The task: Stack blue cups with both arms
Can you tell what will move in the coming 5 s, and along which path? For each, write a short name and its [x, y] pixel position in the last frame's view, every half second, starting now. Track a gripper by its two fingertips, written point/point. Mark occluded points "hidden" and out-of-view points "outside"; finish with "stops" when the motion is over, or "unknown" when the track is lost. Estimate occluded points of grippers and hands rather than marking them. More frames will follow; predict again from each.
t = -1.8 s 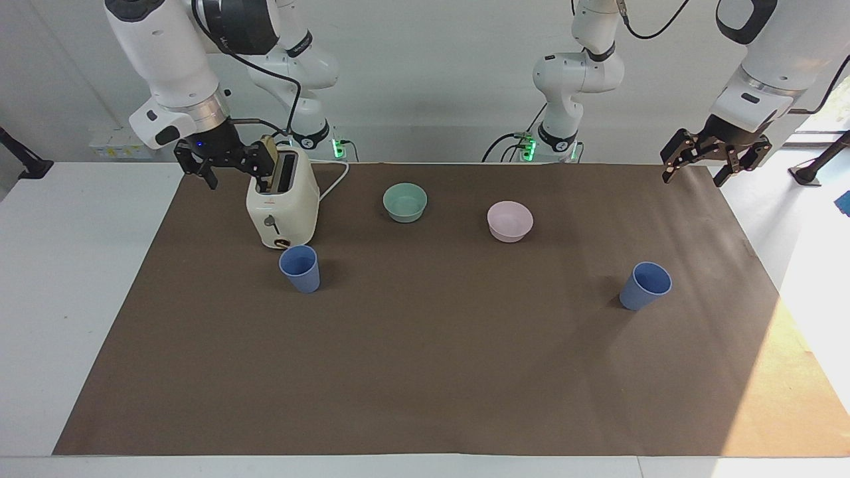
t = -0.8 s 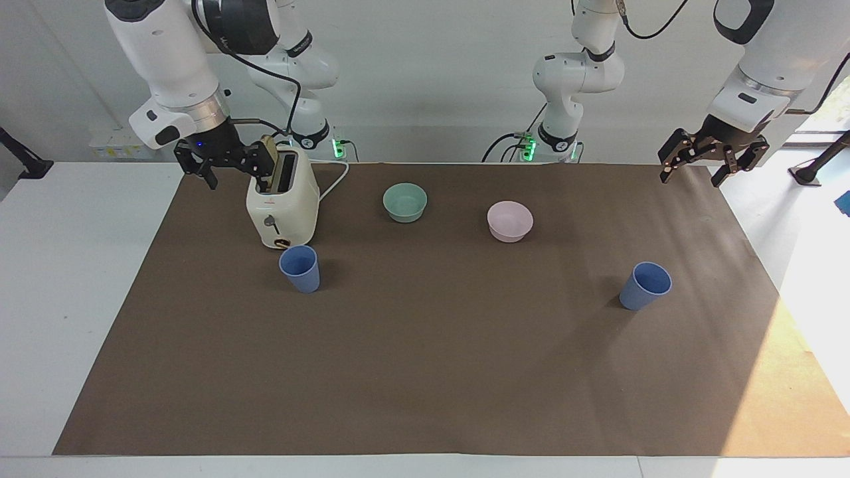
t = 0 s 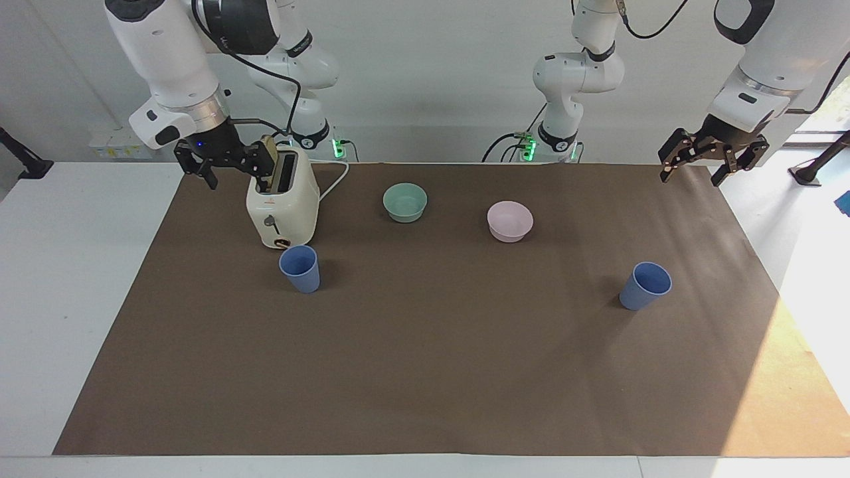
blue cup: [645, 285] [645, 285] [645, 285] [645, 285] [645, 285] [645, 285] [645, 285] [645, 285] [645, 285] [641, 285] [593, 282]
robot's left gripper: [667, 179]/[714, 182] [666, 179]/[714, 182] [667, 179]/[714, 182] [667, 179]/[714, 182] [667, 179]/[714, 182] [670, 182]/[719, 185] [686, 211]/[734, 214] [680, 257]/[724, 260] [656, 280]/[689, 282] [661, 290]/[663, 290] [613, 286]/[615, 286]

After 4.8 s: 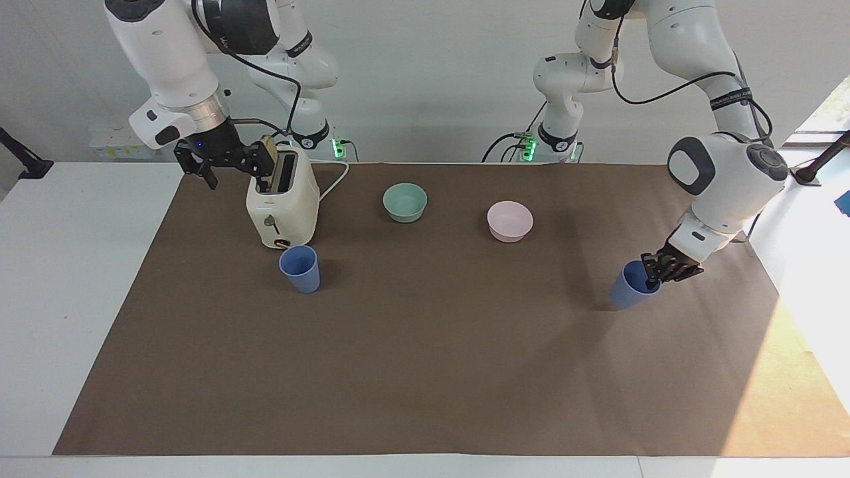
blue cup: [635, 284] [531, 278] [470, 265] [460, 262] stops
blue cup: [300, 268] [300, 268] [300, 268] [300, 268] [300, 268] [300, 268] [300, 268] [300, 268] [300, 268] [306, 265] [358, 252]
robot's left gripper: [649, 287]/[651, 287] [546, 282]/[548, 282] [479, 267]/[481, 268] [467, 263]/[493, 265] [563, 234]/[603, 240] [663, 203]/[710, 207] [687, 185]/[736, 188] stops
robot's right gripper: [216, 186]/[262, 187] [216, 186]/[262, 187] [216, 186]/[262, 187] [216, 186]/[262, 187] [222, 196]/[268, 197] [241, 246]/[282, 247] [257, 265]/[296, 265] [267, 270]/[305, 270] [278, 273]/[297, 271] [284, 267]/[286, 267] [341, 249]/[343, 249]

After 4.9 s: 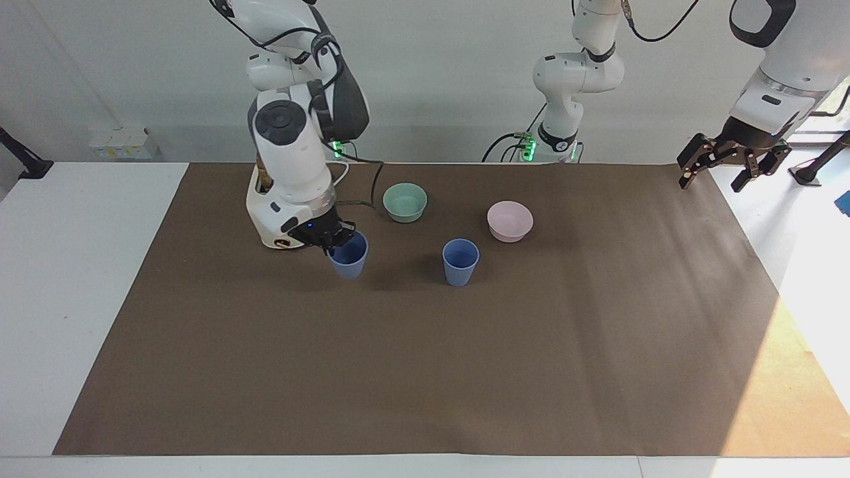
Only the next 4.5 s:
blue cup: [348, 255] [426, 234] [447, 229] [460, 234] [462, 246] [461, 255] stops
robot's right gripper: [330, 252]/[332, 252] [406, 229]/[408, 229] [434, 220]/[436, 220] [443, 229]/[444, 229] [445, 243]/[446, 243] [438, 243]/[455, 244] [408, 244]/[449, 248] [326, 237]/[373, 237] [234, 210]/[287, 209] [207, 215]/[256, 215]

